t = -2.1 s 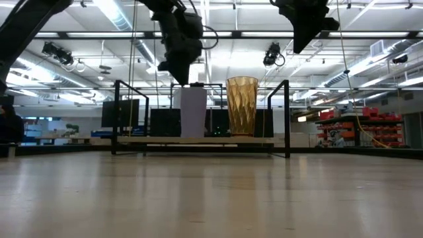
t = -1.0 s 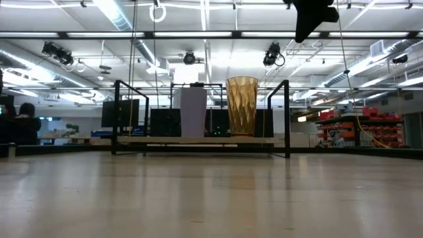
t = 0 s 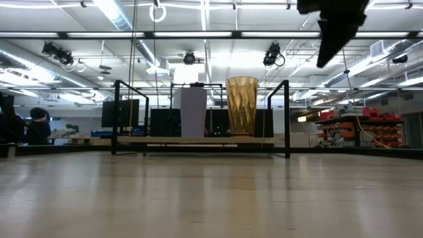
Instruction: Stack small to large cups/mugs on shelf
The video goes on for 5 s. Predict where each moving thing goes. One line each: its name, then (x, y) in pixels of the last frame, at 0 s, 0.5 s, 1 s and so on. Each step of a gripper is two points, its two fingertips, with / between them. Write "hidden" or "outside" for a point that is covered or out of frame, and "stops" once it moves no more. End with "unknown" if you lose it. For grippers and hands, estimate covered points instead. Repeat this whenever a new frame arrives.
robot's right gripper: (320, 66)/(320, 66) (337, 95)/(337, 96) (329, 95)/(329, 97) stops

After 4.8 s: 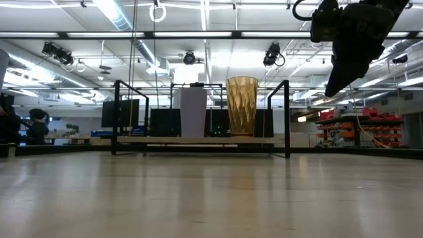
light blue cup: (1, 73) (1, 73) (1, 73) (1, 73) (1, 73) (1, 73) (2, 75) (7, 74) (45, 38) (146, 3) (167, 35)
robot's left gripper: outside outside outside outside outside outside outside outside (47, 1)/(46, 0) outside (161, 30)/(161, 30)

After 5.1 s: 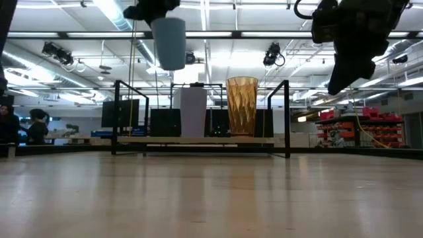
light blue cup: (169, 43) (158, 72) (158, 101) (158, 115) stops
robot's left gripper: (160, 38)/(160, 37) (147, 63)/(147, 63) (152, 93)/(153, 93) (152, 108)/(153, 108) (156, 108)/(156, 108) (152, 108)/(154, 108) (150, 108)/(152, 107) (148, 104)/(152, 103) (165, 86)/(171, 82) (169, 86)/(173, 83) (171, 86)/(175, 84)
robot's right gripper: (331, 92)/(332, 94) (324, 92)/(324, 93) (323, 91)/(323, 93) (323, 91)/(323, 93) (322, 91)/(322, 92) (322, 91)/(322, 92) (322, 91)/(322, 92) (322, 91)/(322, 92) stops

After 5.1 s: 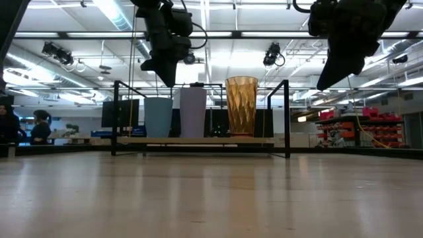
robot's left gripper: (170, 86)/(174, 84) (170, 86)/(173, 86) (173, 93)/(175, 92) (177, 94)/(179, 94) (170, 95)/(172, 94) (160, 69)/(162, 68) (150, 19)/(151, 17) outside outside outside outside
robot's right gripper: (320, 89)/(320, 90) (323, 87)/(323, 89) (323, 86)/(323, 88) (323, 86)/(323, 88) (323, 86)/(323, 88) (323, 71)/(323, 74) outside/(315, 1) outside outside outside outside

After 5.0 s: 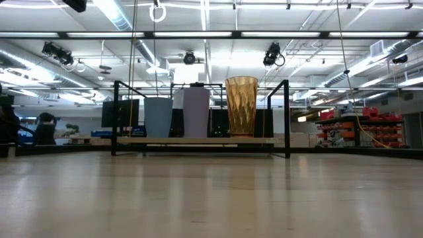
robot's left gripper: outside outside outside outside outside (70, 10)/(66, 7) (78, 35)/(74, 34) (101, 67)/(99, 66) (106, 83)/(105, 83) stops
robot's right gripper: outside outside outside outside outside outside outside (339, 49)/(336, 52) (335, 60)/(332, 62) stops

